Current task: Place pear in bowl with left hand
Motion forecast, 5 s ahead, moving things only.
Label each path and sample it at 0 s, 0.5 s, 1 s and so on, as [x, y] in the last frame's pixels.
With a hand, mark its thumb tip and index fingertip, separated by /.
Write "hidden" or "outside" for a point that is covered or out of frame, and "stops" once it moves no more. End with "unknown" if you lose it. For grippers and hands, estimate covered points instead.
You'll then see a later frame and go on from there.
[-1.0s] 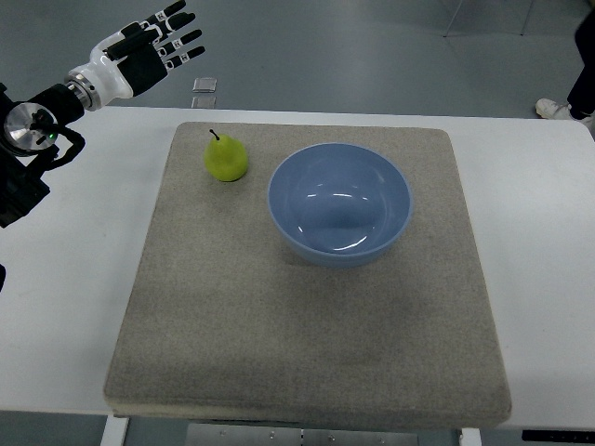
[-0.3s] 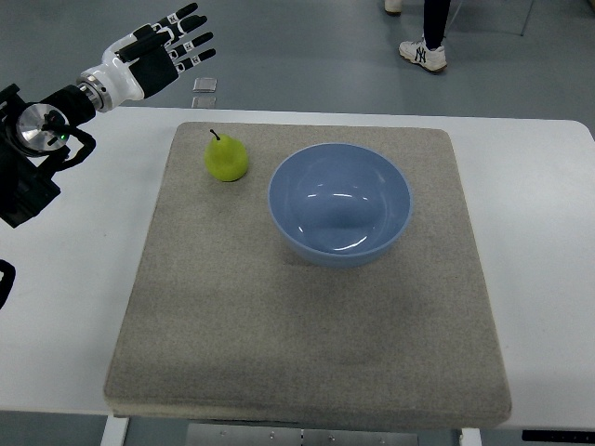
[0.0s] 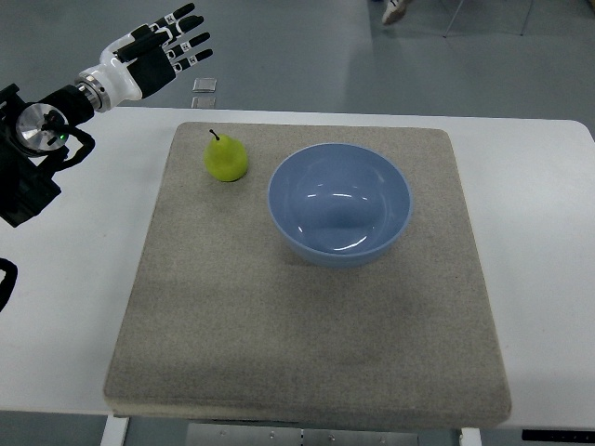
green pear: [226, 158] [226, 158] [226, 158] [226, 158] [226, 160] [227, 156] [226, 132] [301, 133] [319, 184] [328, 199] [337, 208]
black and white robot hand: [203, 19]/[193, 6] [216, 58]/[210, 28] [240, 131]/[248, 78] [225, 174]/[251, 120] [223, 189]/[254, 136] [226, 185]/[248, 147] [224, 163]/[249, 124] [291, 168]/[332, 128] [302, 216]/[351, 184] [306, 205]/[354, 160] [308, 178]/[356, 114]

